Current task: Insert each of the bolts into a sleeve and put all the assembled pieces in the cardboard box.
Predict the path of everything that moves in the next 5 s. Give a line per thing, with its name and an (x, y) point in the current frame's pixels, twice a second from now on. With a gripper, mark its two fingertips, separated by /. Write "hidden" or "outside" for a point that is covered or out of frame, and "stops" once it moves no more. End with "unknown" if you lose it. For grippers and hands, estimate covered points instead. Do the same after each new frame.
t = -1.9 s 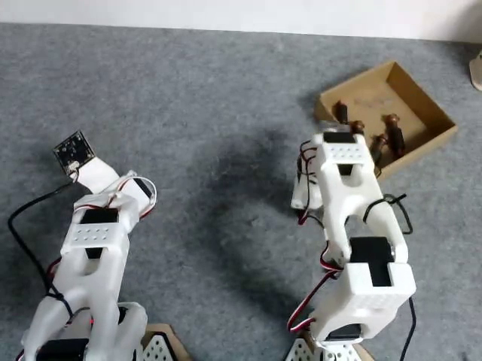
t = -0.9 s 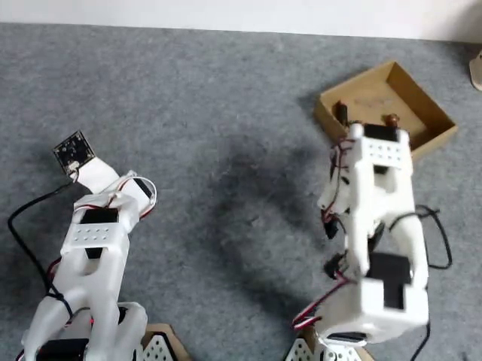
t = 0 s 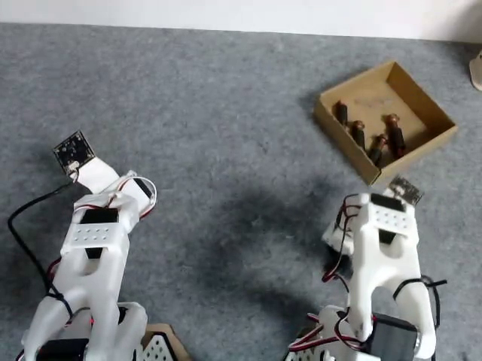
copper bolt: hidden hidden (117, 212) (117, 212) (117, 212) (117, 212) (117, 212) (117, 212) (117, 212) (117, 210) (123, 220)
left gripper: (125, 202)/(134, 208) (123, 202)/(132, 207) (113, 205)/(121, 203) (97, 214)/(103, 203) (92, 223)/(96, 205) (86, 231)/(88, 208) (85, 228)/(87, 203) (90, 224)/(92, 198) (98, 222)/(99, 197) (100, 215)/(101, 201) (109, 222)/(113, 212)
right gripper: (349, 271)/(361, 277) (349, 263)/(361, 270) (349, 244)/(361, 252) (349, 243)/(361, 251) stops

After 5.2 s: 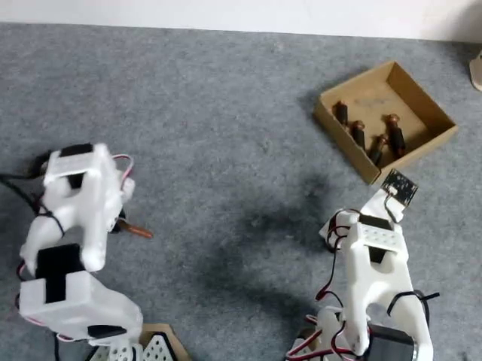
copper bolt: (127, 226) (148, 207) (180, 188) (205, 171) (224, 155) (237, 146) (242, 149) (244, 153) (243, 157) (241, 153) (235, 144)
black sleeve: hidden hidden (285, 188) (282, 188) (275, 187) (268, 187) (262, 190) (258, 188) (257, 183) (255, 184) (254, 190)
left gripper: (114, 228)/(120, 217) (134, 204)/(143, 196) (171, 179)/(181, 175) (197, 160)/(208, 158) (216, 144)/(228, 144) (229, 135)/(242, 136) (231, 139)/(245, 137) (232, 143)/(246, 141) (232, 147)/(246, 145) (230, 144)/(244, 142) (224, 135)/(239, 132)
right gripper: (346, 240)/(358, 248) (300, 212)/(313, 217) (284, 192)/(297, 194) (273, 184)/(288, 184) (267, 185)/(282, 182) (260, 186)/(275, 182) (253, 187)/(268, 183) (249, 185)/(264, 181) (248, 180)/(262, 174) (246, 181)/(260, 175) (245, 189)/(260, 182)

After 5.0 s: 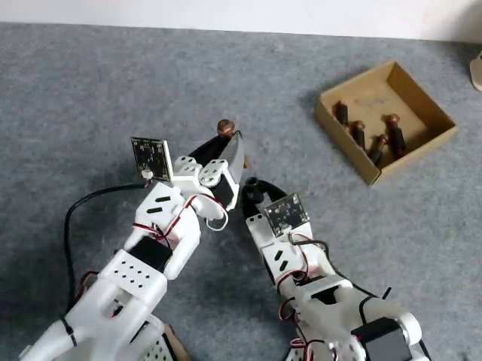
copper bolt: (235, 144) (237, 148) (237, 149) (238, 153) (241, 156) (244, 164) (247, 172) (249, 180) (267, 182) (292, 183) (322, 151)
black sleeve: (254, 190) (253, 184) (250, 186) (250, 183) (249, 179) (249, 179) (249, 180) (249, 180) (267, 183) (292, 184) (323, 153)
left gripper: (224, 135)/(239, 132) (227, 140)/(241, 137) (227, 140)/(241, 138) (227, 144)/(241, 141) (231, 147)/(246, 144) (232, 154)/(263, 163) (232, 161)/(281, 182) (233, 168)/(298, 202) (214, 157)/(280, 173) (208, 160)/(275, 172) (207, 162)/(274, 174)
right gripper: (245, 189)/(260, 182) (244, 181)/(259, 175) (241, 183)/(256, 177) (242, 180)/(256, 174) (242, 177)/(255, 170) (241, 177)/(256, 170) (241, 178)/(256, 171) (240, 178)/(256, 171) (258, 182)/(274, 177) (283, 183)/(299, 181) (314, 152)/(329, 150)

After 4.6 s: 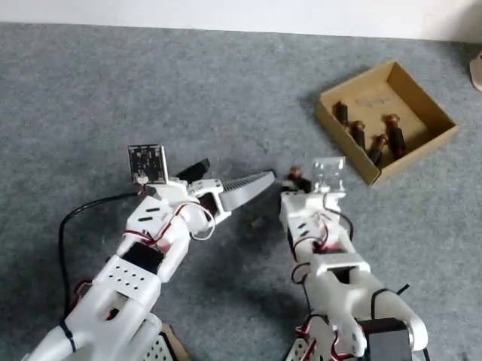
copper bolt: (297, 183) (329, 143) (361, 104) (379, 109) (374, 126) (374, 132) hidden hidden hidden (371, 139) (371, 139)
black sleeve: (297, 184) (329, 145) (361, 105) (379, 110) hidden hidden hidden hidden hidden (371, 137) (371, 137)
left gripper: (207, 162)/(274, 174) (207, 162)/(274, 174) (207, 162)/(275, 174) (207, 162)/(275, 174) (207, 162)/(275, 174) (207, 162)/(275, 174) (207, 162)/(260, 167) (207, 162)/(245, 159) (175, 173)/(200, 176) (143, 184)/(155, 192) (134, 209)/(146, 213)
right gripper: (288, 183)/(304, 181) (320, 144)/(336, 142) (352, 104)/(368, 102) (372, 108)/(386, 109) (368, 128)/(382, 129) (365, 132)/(384, 135) (372, 132)/(391, 136) (379, 132)/(398, 138) (369, 165)/(386, 169) (359, 198)/(374, 201) (352, 230)/(364, 233)

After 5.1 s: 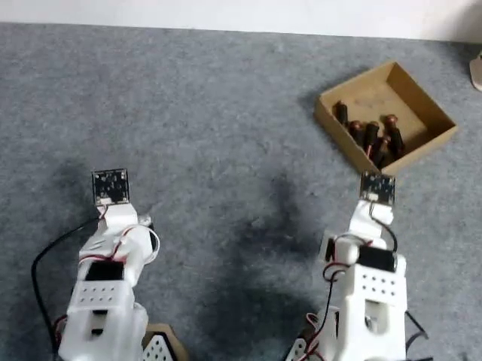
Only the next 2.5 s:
left gripper: (134, 215)/(146, 217) (127, 229)/(138, 231) (127, 239)/(138, 241) (127, 248)/(139, 250) stops
right gripper: (350, 237)/(362, 239) (346, 255)/(357, 257) (350, 260)/(360, 262) (354, 265)/(364, 268) stops

